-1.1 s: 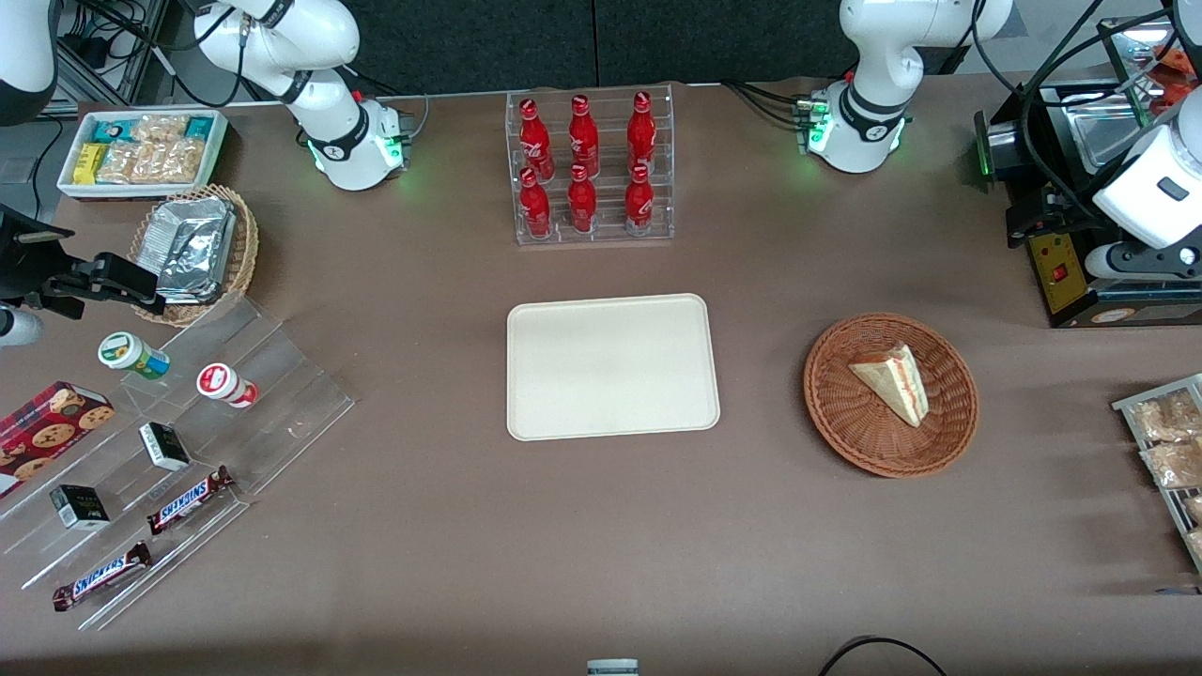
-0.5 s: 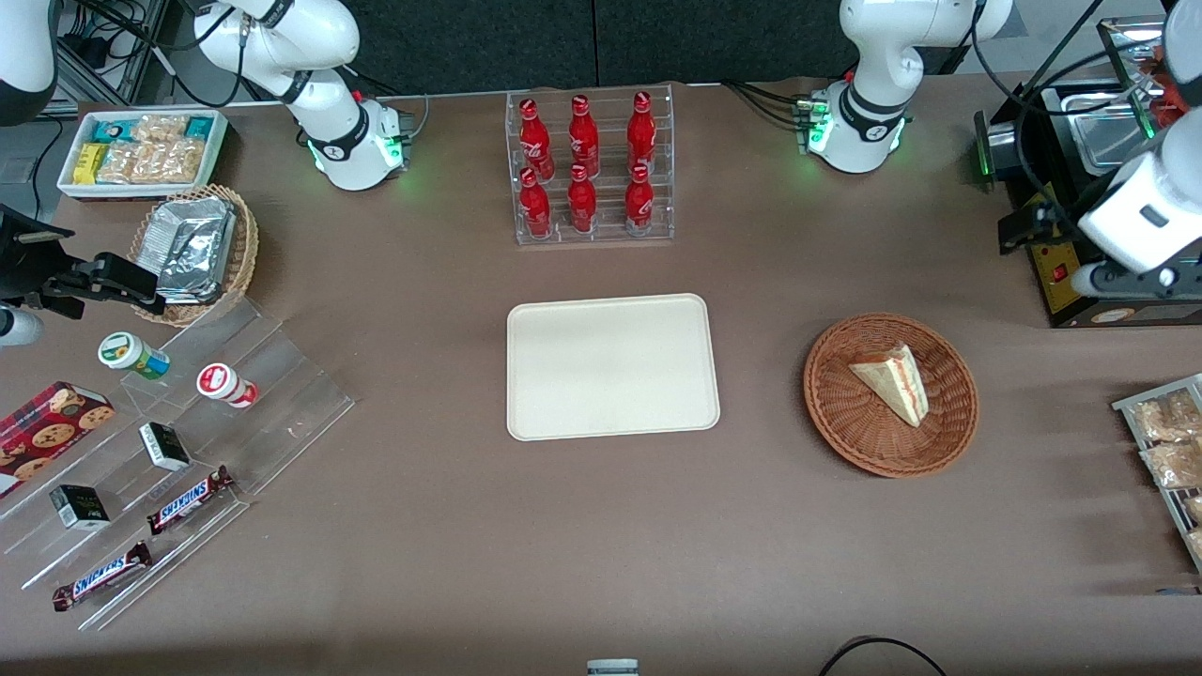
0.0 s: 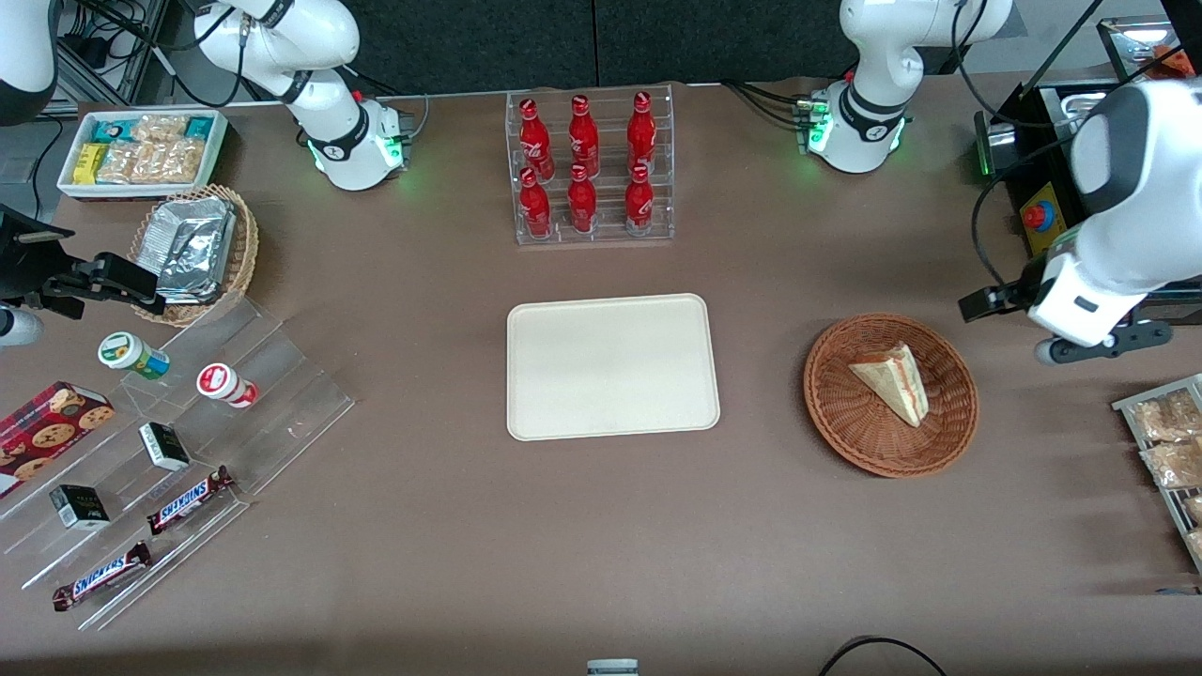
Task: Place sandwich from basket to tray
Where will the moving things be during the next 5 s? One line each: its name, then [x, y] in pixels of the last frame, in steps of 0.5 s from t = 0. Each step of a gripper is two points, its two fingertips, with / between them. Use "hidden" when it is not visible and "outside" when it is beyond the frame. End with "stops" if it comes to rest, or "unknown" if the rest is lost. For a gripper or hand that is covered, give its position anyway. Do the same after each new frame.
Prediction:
triangular sandwich: [894, 383] [894, 383] [894, 383] [894, 383] [894, 383] [894, 383] [894, 383] [894, 379] [895, 363] [870, 346] [762, 327]
gripper: [968, 314]/[1033, 301] [939, 341]/[991, 317] [918, 356]/[962, 328] [886, 367]/[928, 340] [874, 367]/[914, 341] [874, 371]/[913, 345] [876, 378]/[906, 355] [884, 373]/[896, 364] [907, 356]/[915, 350] [865, 326]/[875, 321] [750, 295]/[761, 292]

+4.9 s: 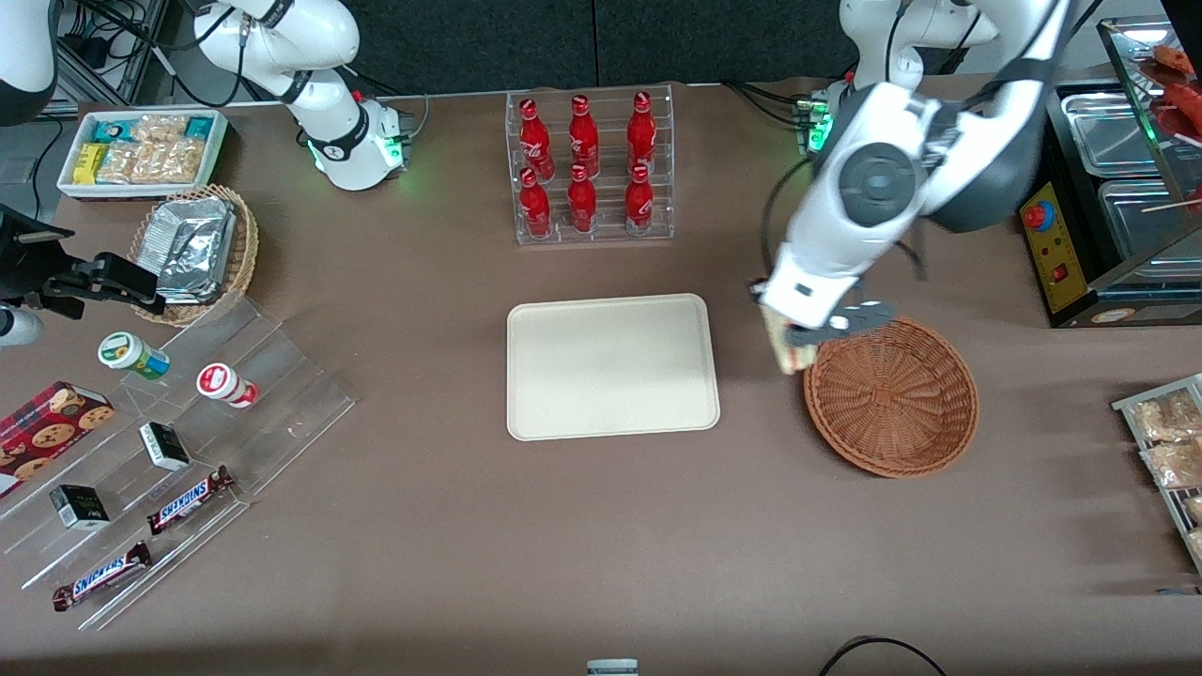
triangular sandwich: [787, 330] [673, 316] [618, 333] [613, 354] [612, 360] stops
gripper: [778, 300]/[789, 297] [667, 283]/[677, 282] [613, 304]/[623, 303] [608, 329]/[618, 329] [610, 338]/[619, 338] [607, 342]/[623, 341] [599, 334]/[648, 329] [656, 305]/[714, 288] [743, 294]/[806, 273] [867, 274]/[938, 258] [967, 241]/[1042, 232]

